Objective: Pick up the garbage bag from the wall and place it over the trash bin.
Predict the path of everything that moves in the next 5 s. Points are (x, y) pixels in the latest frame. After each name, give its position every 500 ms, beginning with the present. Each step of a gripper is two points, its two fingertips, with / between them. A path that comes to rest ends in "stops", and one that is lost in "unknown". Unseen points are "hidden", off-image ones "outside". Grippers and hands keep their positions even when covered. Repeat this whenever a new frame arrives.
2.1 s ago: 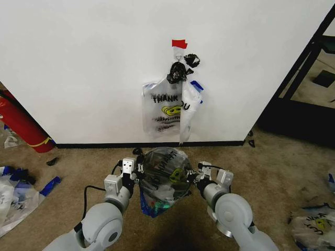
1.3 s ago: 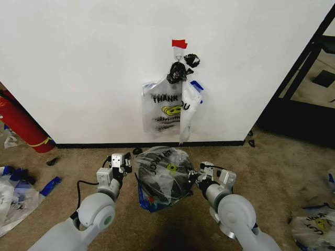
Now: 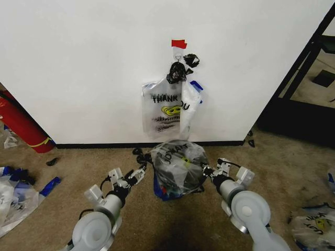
translucent plastic bag with blue trim: (178, 169) (185, 165) (187, 163) (185, 164) (184, 162) (179, 162) (177, 164) (174, 167) (173, 169) stops
red trash bin with black liner: (178, 169) (185, 166) (187, 165) (186, 165) (185, 164) (181, 165) (178, 166) (176, 168) (174, 170) stops
robot's left gripper: (133, 170)/(145, 163) (145, 182)/(157, 176) (152, 180)/(161, 176) (156, 177)/(161, 175) (154, 175)/(154, 175) (147, 176)/(147, 176) (141, 174)/(141, 174) (130, 157)/(137, 152) (139, 157)/(147, 149) (143, 153)/(146, 151) (144, 151)/(144, 151)
robot's right gripper: (202, 163)/(202, 163) (212, 160)/(212, 159) (210, 161)/(210, 161) (208, 161)/(208, 161) (209, 160)/(209, 159) (204, 161)/(204, 161) (203, 161)/(203, 161) (202, 163)/(202, 163) (198, 164)/(198, 164) stops

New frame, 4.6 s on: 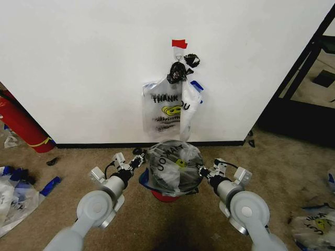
robot's left gripper: (144, 152)/(145, 151) (143, 151)/(143, 151) (142, 155)/(142, 155) (142, 162)/(142, 162) (139, 166)/(143, 164) (117, 160)/(131, 156) (135, 152)/(149, 152) (162, 161)/(165, 161) (180, 167)/(180, 167) (184, 164)/(184, 164) (183, 168)/(184, 168)

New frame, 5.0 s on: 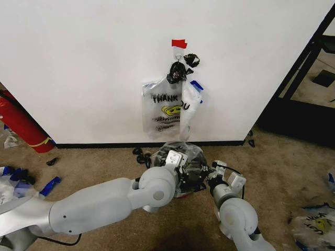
robot's left gripper: (183, 168)/(184, 168) (187, 175)/(187, 175) (191, 177)/(191, 177) (183, 172)/(183, 172) (178, 169)/(178, 169) (177, 168)/(177, 168) (191, 165)/(191, 165) (190, 163)/(190, 163) (182, 161)/(182, 161) (180, 163)/(180, 163) (185, 168)/(185, 168)

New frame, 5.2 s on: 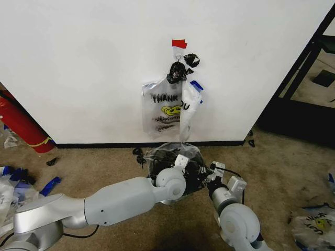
robot's left gripper: (182, 168)/(182, 168) (181, 169)/(181, 169) (184, 171)/(187, 173) (179, 168)/(191, 174) (178, 167)/(195, 176) (181, 165)/(197, 172) (185, 163)/(192, 166) (192, 165)/(192, 165) (186, 162)/(186, 162) (189, 163)/(189, 163) (188, 172)/(188, 172)

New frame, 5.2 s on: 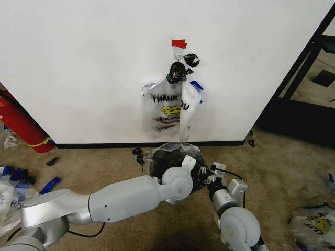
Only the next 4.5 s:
robot's left gripper: (186, 174)/(186, 174) (185, 174)/(185, 174) (188, 169)/(188, 169) (192, 159)/(192, 159) (164, 134)/(173, 136) (118, 150)/(139, 149) (116, 152)/(138, 150) (109, 149)/(133, 150) (106, 157)/(132, 157) (107, 156)/(134, 156)
robot's right gripper: (200, 161)/(199, 161) (199, 161)/(199, 161) (199, 161)/(199, 161) (198, 162)/(198, 162) (195, 165)/(195, 165) (198, 167)/(195, 166) (204, 169)/(192, 165) (239, 153)/(217, 150) (267, 173)/(236, 172) (266, 166)/(235, 164)

